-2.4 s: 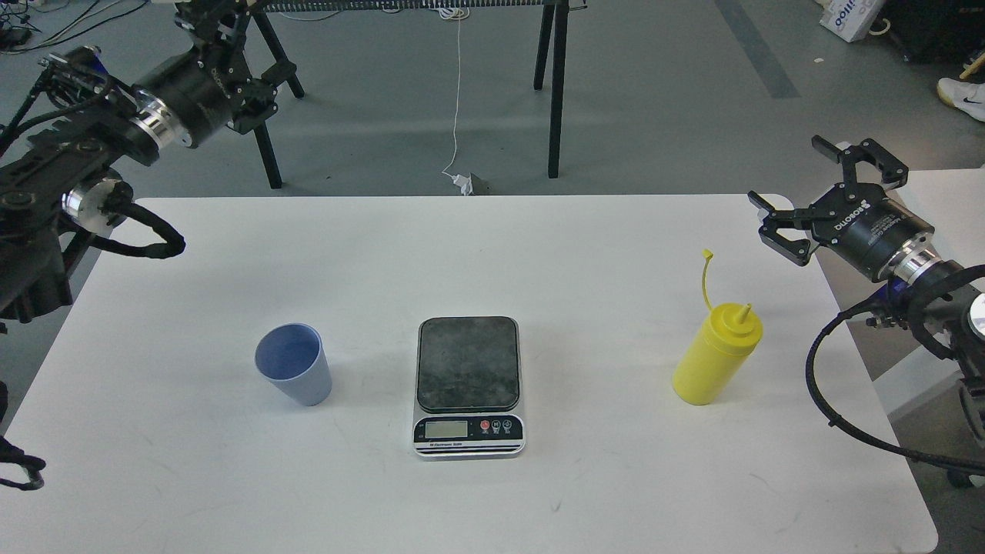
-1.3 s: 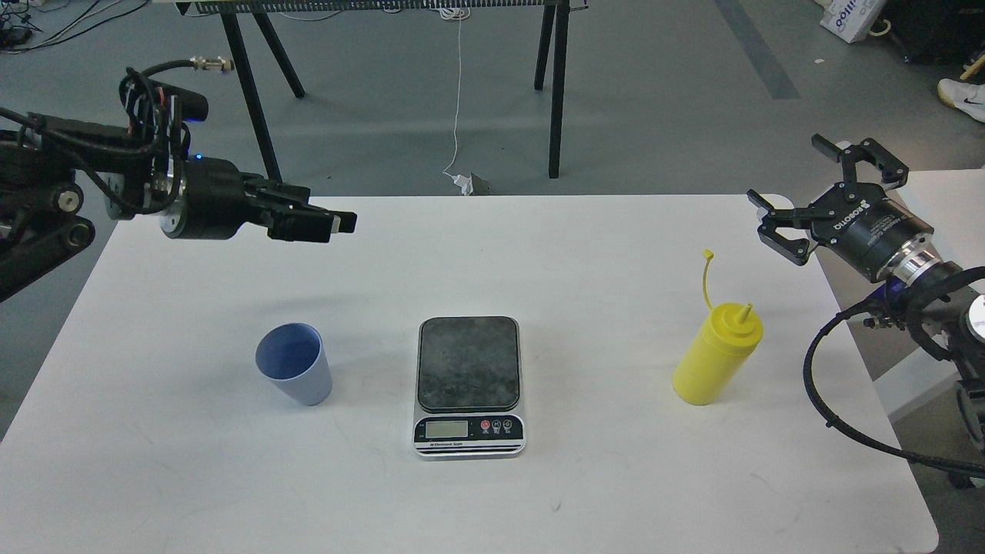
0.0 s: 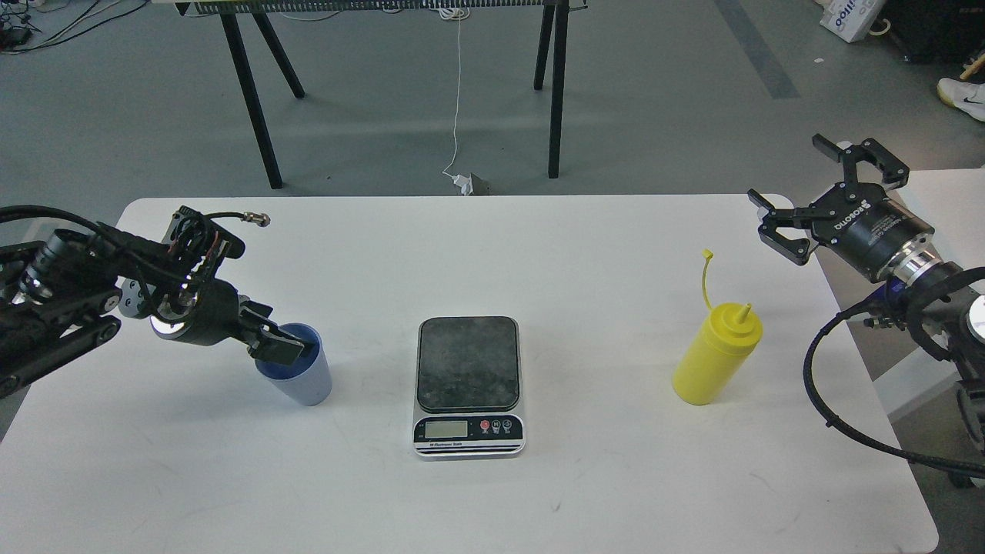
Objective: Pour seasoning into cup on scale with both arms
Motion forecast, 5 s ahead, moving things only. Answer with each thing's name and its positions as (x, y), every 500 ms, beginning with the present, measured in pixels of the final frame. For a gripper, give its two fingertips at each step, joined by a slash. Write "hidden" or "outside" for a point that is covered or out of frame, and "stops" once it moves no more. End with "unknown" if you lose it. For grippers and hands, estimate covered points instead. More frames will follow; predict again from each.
blue plastic cup: (294, 363) (294, 363) (325, 306) (418, 312) (457, 339) (460, 343) (468, 340) stops
robot's left gripper: (309, 346)/(273, 315) (284, 350)/(284, 350) (303, 315)/(303, 315) (429, 257)/(429, 257) (454, 320)/(454, 319) (459, 340)/(432, 306) (460, 230)/(421, 213) outside/(265, 39) outside/(286, 57) (291, 5)/(286, 64) (299, 14)/(294, 72)
robot's right gripper: (816, 136)/(755, 185) (816, 140)/(755, 189) (816, 142)/(755, 190) (817, 145)/(756, 193) (823, 148)/(761, 195) (824, 151)/(763, 198) (841, 107)/(774, 160) outside/(912, 216) (862, 346)/(803, 365) (784, 363)/(731, 385) (745, 366)/(695, 392)

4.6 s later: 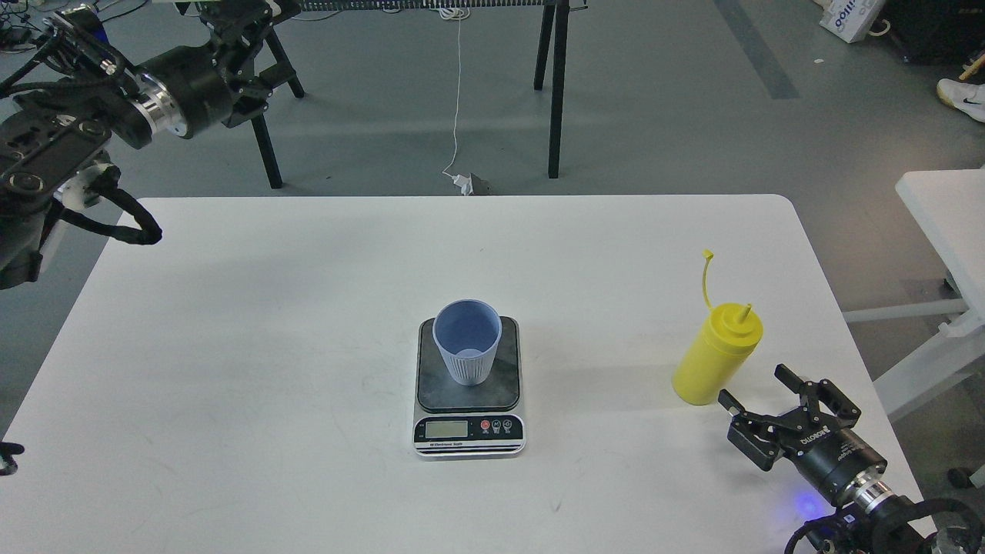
yellow squeeze bottle: (717, 352) (718, 351) (719, 348) (723, 274) (607, 120) (523, 153) (495, 183) (485, 206) (486, 205) (601, 16) (730, 175)
robot's left gripper: (294, 6)/(289, 65) (299, 22)/(294, 79) (297, 33)/(292, 89) (299, 34)/(294, 90) (209, 37)/(230, 100) (83, 93)/(131, 151) (84, 130)/(131, 184) (84, 130)/(130, 184) (84, 131)/(130, 186) (85, 130)/(130, 185) (98, 126)/(142, 181)
robot's right gripper: (776, 365)/(724, 388) (743, 363)/(693, 388) (729, 343)/(682, 366) (695, 306)/(694, 307) (599, 78)/(599, 82) (514, 124)/(517, 127) (479, 162)/(482, 164) (473, 177)/(477, 179) (476, 169)/(481, 171) outside/(618, 1) (712, 182)/(708, 186)

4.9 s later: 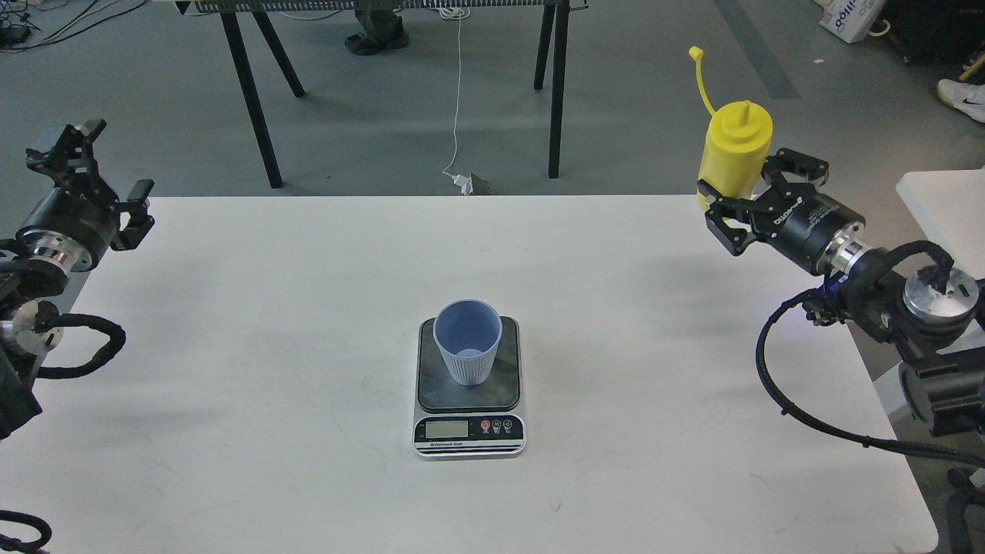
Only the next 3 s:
yellow squeeze bottle: (733, 157) (706, 320) (706, 342) (713, 355) stops
robot's left gripper: (98, 126)/(142, 181) (96, 134)/(139, 188) (99, 135)/(142, 189) (96, 135)/(140, 189) (100, 135)/(143, 189) (122, 158)/(157, 212) (127, 154)/(161, 208)
robot's right gripper: (718, 163)/(713, 166) (687, 309)/(683, 313) (698, 332)/(678, 348) (717, 339)/(677, 368) (751, 348)/(707, 385) (863, 238)/(804, 280) (807, 150)/(750, 191)

